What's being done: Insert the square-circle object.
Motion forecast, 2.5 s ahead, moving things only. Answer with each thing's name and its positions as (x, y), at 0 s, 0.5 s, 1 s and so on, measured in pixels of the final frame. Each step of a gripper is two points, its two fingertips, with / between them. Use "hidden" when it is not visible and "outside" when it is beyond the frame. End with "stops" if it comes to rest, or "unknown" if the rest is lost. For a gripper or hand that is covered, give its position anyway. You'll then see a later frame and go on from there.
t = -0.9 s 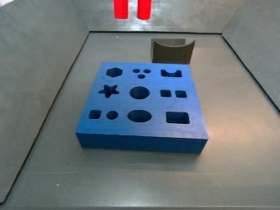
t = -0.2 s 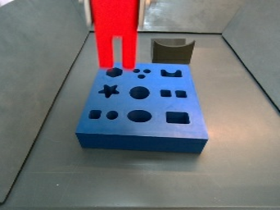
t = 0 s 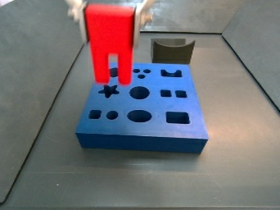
red two-pronged peg: (111, 42) (101, 73) (90, 94) (96, 90) (101, 99) (102, 103)
gripper: (126, 41)/(97, 39) (113, 74)/(87, 72) (101, 93)/(78, 93) (107, 90)/(85, 89) (112, 98)/(91, 95) (112, 104)/(92, 101)

